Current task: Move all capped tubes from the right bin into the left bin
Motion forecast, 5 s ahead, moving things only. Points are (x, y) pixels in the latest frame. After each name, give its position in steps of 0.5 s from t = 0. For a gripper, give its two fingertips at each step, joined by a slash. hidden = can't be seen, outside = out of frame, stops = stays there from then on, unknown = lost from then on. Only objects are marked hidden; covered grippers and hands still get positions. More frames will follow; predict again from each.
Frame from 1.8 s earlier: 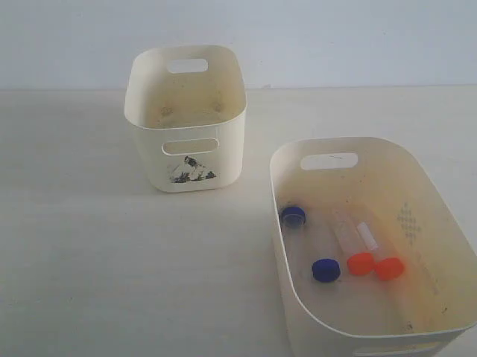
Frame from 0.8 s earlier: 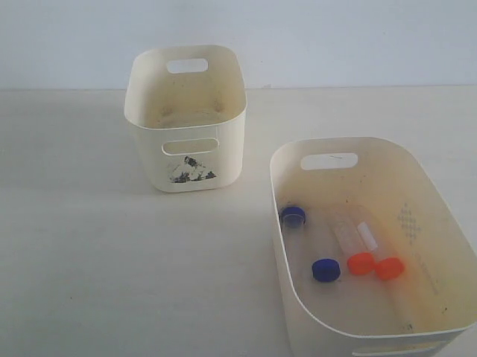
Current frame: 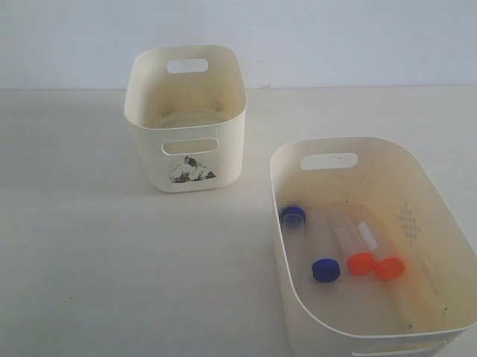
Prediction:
clear tube with blue cap: (322, 249) (322, 249) (322, 249) (322, 249) (322, 249) (323, 250) (323, 250) (321, 250) (320, 250) (328, 254) (333, 231)
robot's right gripper: outside outside (441, 31)/(441, 31) (395, 200)/(395, 200) (350, 238)/(350, 238) (355, 240)/(355, 240) (331, 241)/(333, 241) (317, 237)/(350, 230) (311, 243)/(344, 240) (311, 272)/(342, 268) (311, 252)/(335, 249)

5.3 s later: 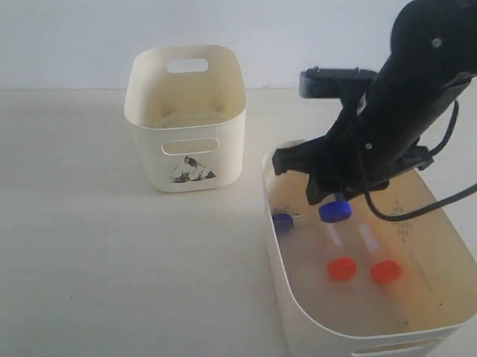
clear tube with blue cap: (333, 193) (322, 90) (286, 64) hidden hidden hidden hidden hidden hidden hidden hidden
clear tube with orange cap: (335, 248) (309, 251) stops
robot's right gripper: (309, 194)/(335, 193) (287, 68)/(315, 69) (261, 31)/(287, 39) (174, 13)/(201, 11) (153, 28)/(180, 26) outside (381, 113)/(381, 113) (357, 223)/(357, 223) (339, 233)/(339, 233) (329, 239)/(329, 239) (323, 231)/(323, 231)

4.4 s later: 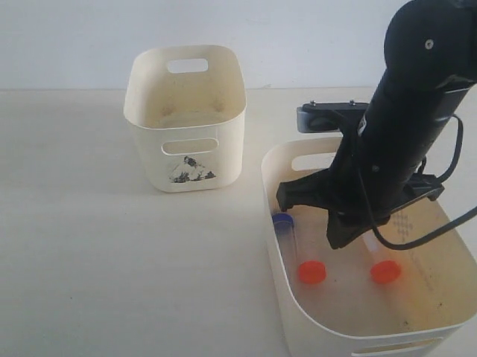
clear tube with orange cap: (309, 251) (309, 251) (309, 251) (309, 251) (309, 251) (313, 254) (325, 259) (314, 148) (253, 45) (198, 82) hidden
robot's right gripper: (332, 240)/(332, 240) (323, 232)/(323, 232) (324, 242)/(325, 242) (334, 252)/(334, 252) (320, 251)/(341, 247) (302, 243)/(339, 238) (309, 267)/(333, 264) (287, 110)/(314, 109) (226, 21)/(251, 25) (172, 59)/(209, 59) (195, 26)/(195, 26)

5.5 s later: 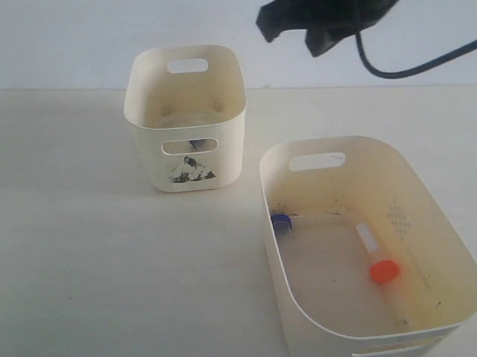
robot's right gripper: (317, 46)/(317, 45) (419, 26)/(419, 26) (343, 219)/(343, 219) (327, 223)/(327, 223) (320, 241)/(320, 241) (313, 235)/(313, 235) (301, 235)/(301, 235) (308, 246)/(317, 247) (289, 240)/(330, 243) (269, 240)/(311, 243) (263, 205)/(305, 208)

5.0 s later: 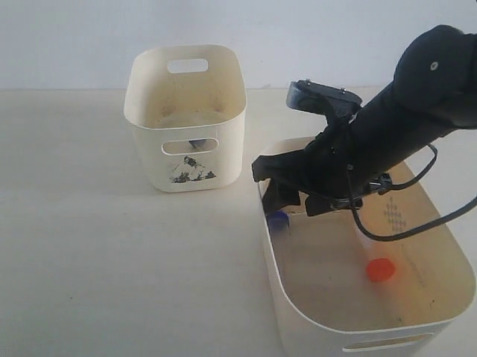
clear tube with blue cap: (282, 241) (282, 241) (282, 241) (277, 240) (270, 239) (270, 239) hidden (276, 193) (239, 111) (205, 59) (181, 114)
labelled tube with orange cap: (370, 248) (370, 248) (370, 248) (365, 246) (356, 243) stops
cream bin with checkered mark: (360, 249) (360, 249) (360, 249) (354, 247) (345, 245) (339, 244) (338, 244) (348, 246) stops
robot's right gripper: (263, 205)/(305, 208) (288, 221)/(333, 221) (291, 241)/(335, 243) (281, 257)/(323, 261) (273, 258)/(315, 265) (267, 259)/(309, 264) (273, 260)/(295, 264) (275, 202)/(298, 205) (253, 51)/(277, 57) (181, 21)/(205, 24) (182, 35)/(185, 35)

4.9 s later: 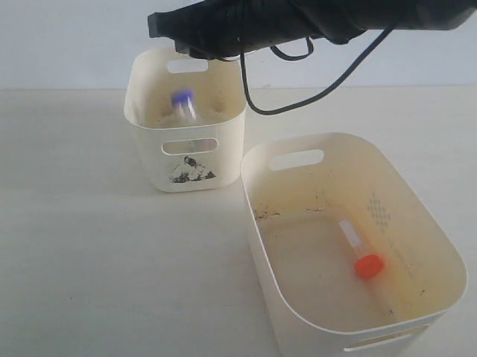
clear tube with blue cap: (203, 144) (189, 142) stops
clear tube with blue cap: (185, 109) (168, 133) stops
robot's right gripper: (178, 40)/(190, 41) (207, 19)/(207, 19) (336, 104)/(336, 104) (365, 191)/(365, 191) (353, 235)/(353, 235) (370, 272)/(370, 272) (370, 272)/(370, 272) (359, 270)/(359, 270) (337, 276)/(362, 262) (314, 273)/(367, 245) (319, 269)/(372, 242)

